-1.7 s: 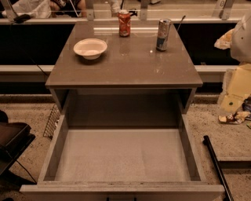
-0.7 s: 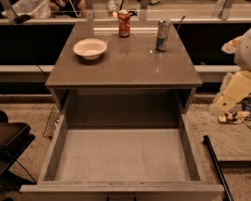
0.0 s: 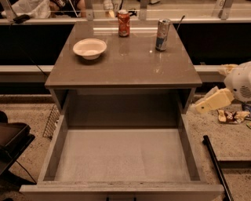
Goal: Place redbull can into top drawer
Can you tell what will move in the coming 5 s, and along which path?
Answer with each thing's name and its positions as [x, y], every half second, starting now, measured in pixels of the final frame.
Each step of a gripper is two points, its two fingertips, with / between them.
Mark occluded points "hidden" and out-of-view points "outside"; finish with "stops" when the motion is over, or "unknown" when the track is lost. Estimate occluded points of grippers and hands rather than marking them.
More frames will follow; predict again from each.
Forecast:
robot gripper: [191, 109]/[219, 70] [184, 97]/[219, 63] [178, 86]/[220, 56] [176, 77]/[220, 51] [175, 69]/[221, 46] [171, 58]/[215, 40] [164, 44]/[204, 30] [158, 36]/[196, 22] [154, 34]/[186, 23] [153, 33]/[173, 24] [155, 31]/[166, 25]

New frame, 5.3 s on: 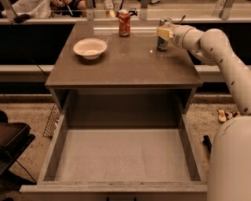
silver and blue Red Bull can: [164, 34] [164, 31] [167, 25] [171, 24] [172, 39] [165, 61] [160, 69] [156, 75] [141, 95] [127, 112] [114, 125]
robot gripper: [156, 31]/[165, 24] [156, 28]/[165, 21] [158, 22]/[169, 14] [161, 22]/[173, 13] [162, 37]/[175, 27] [155, 60]/[168, 49] [150, 69]/[164, 57] [145, 75]/[158, 62] [131, 95]/[142, 83] [119, 113]/[128, 101] [107, 127]/[116, 114]

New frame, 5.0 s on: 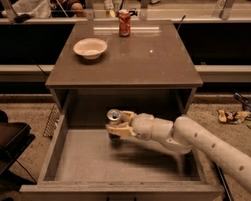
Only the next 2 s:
silver and blue Red Bull can: [114, 125] [108, 130] [105, 132] [104, 132] [104, 131]
robot gripper: [107, 127]/[116, 114] [101, 133]/[109, 120] [98, 135]/[107, 122] [97, 134]/[106, 121] [96, 133]/[105, 119]

